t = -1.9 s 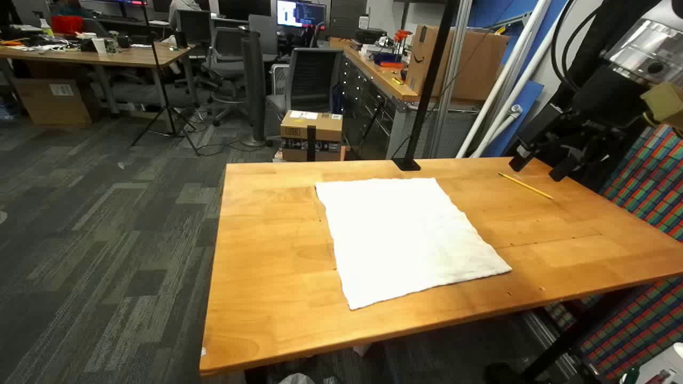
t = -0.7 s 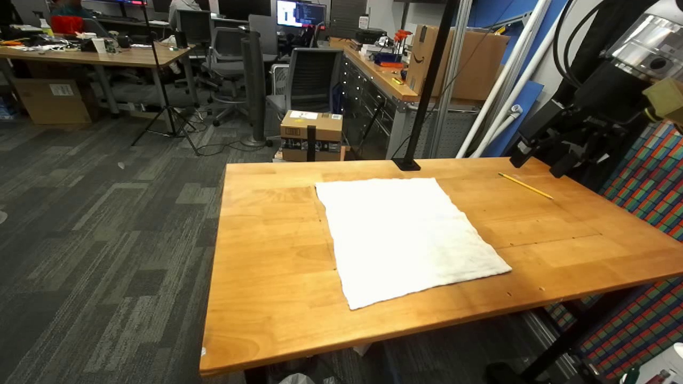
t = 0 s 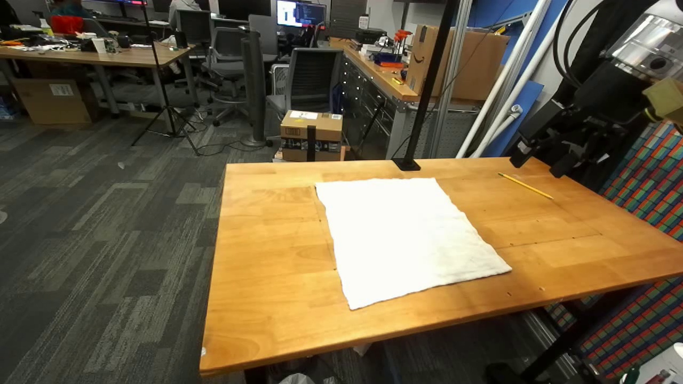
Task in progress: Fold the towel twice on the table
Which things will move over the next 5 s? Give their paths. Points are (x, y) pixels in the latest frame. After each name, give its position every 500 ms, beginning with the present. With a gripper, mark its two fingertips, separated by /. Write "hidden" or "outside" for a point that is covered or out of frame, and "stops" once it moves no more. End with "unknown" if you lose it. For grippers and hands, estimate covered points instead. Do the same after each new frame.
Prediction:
gripper: (553, 174)/(516, 166) (548, 181)/(511, 175) (531, 193)/(499, 196) (517, 223)/(487, 230) (508, 248)/(478, 258) (509, 255)/(481, 267) (519, 262)/(491, 273) (515, 258)/(487, 269) (506, 260)/(479, 270) (499, 260)/(479, 267) (489, 255)/(486, 256)

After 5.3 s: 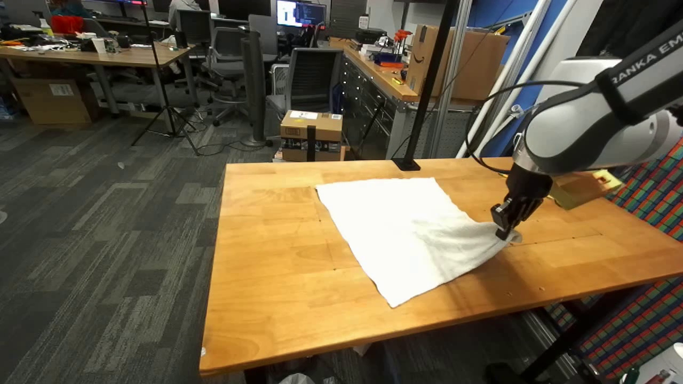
white towel: (412, 230) (409, 224) (405, 217) (394, 209) (367, 206) (361, 210) stops
gripper: (502, 236)/(501, 237) (503, 172)/(502, 172) (464, 148)/(463, 149) (395, 143)/(394, 144) (353, 139)/(351, 139) (361, 129)/(352, 130) (382, 119)/(360, 117) (408, 115)/(387, 117) (419, 133)/(399, 139) (435, 163)/(414, 169) (436, 168)/(414, 173)

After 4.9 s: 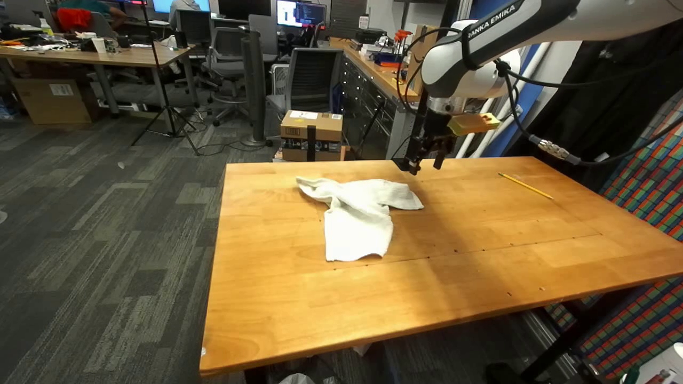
gripper: (436, 168)/(414, 174) (429, 163)/(406, 168) (412, 163)/(390, 169) (412, 174)/(391, 179) (418, 176)/(397, 181) (421, 180)/(400, 185) (421, 189)/(400, 195) (423, 190)/(401, 195) (412, 181)/(391, 184) (407, 188)/(388, 190) (406, 190)/(390, 192)

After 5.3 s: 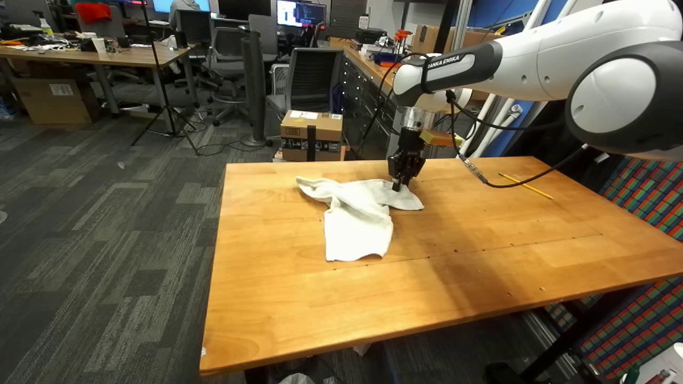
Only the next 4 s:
white towel: (361, 212) (364, 208) (366, 198) (364, 197) (358, 217) stops
gripper: (405, 190)/(397, 191) (407, 177)/(406, 177) (394, 143)/(393, 143) (385, 140)/(383, 140) (396, 159)/(393, 160) (397, 168)/(397, 168) (400, 169)/(400, 169) (397, 162)/(397, 162) (396, 160)/(396, 160)

